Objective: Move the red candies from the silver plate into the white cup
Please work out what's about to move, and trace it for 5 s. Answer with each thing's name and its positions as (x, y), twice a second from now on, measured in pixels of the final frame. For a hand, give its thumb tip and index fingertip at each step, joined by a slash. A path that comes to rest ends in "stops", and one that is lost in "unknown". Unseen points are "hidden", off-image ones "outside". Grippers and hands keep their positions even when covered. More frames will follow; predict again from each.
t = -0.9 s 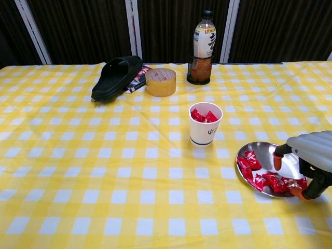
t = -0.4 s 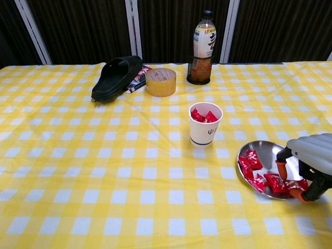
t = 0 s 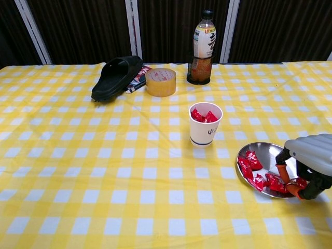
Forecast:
red wrapped candy: (297, 184) (292, 181) (279, 158) (253, 127) (218, 108) (205, 108) (203, 112) (204, 115) stops
red wrapped candy: (276, 183) (274, 182) (270, 176) (268, 173) (269, 173) (269, 173) (269, 173) (269, 173) (269, 173) (268, 173) (266, 171)
robot hand with orange fingertips: (288, 186)/(287, 182) (284, 183)/(283, 179) (271, 160)/(271, 157) (246, 128)/(246, 125) (212, 108)/(212, 106) (201, 108)/(200, 107) (200, 108)/(193, 100) (213, 113)/(201, 98) (246, 152)/(229, 127) (265, 176)/(246, 146) (262, 178)/(248, 153)

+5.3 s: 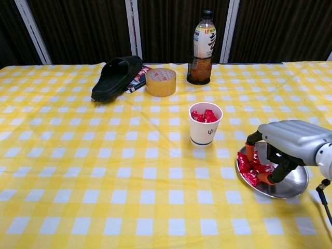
red wrapped candy: (263, 169) (270, 168) (275, 169) (277, 165) (275, 163) (272, 151) (254, 115) (229, 100) (214, 106) (211, 111) (211, 113)
red wrapped candy: (254, 159) (257, 158) (262, 157) (265, 158) (262, 157) stops
red wrapped candy: (252, 178) (255, 176) (260, 175) stops
robot hand with orange fingertips: (259, 176)/(251, 160) (264, 175)/(255, 158) (274, 175)/(265, 156) (276, 169)/(270, 160) (274, 165)/(270, 160) (271, 153)/(267, 148) (253, 117)/(249, 112) (228, 102)/(224, 98) (213, 107)/(210, 103) (211, 109)/(203, 98) (238, 106)/(225, 91)

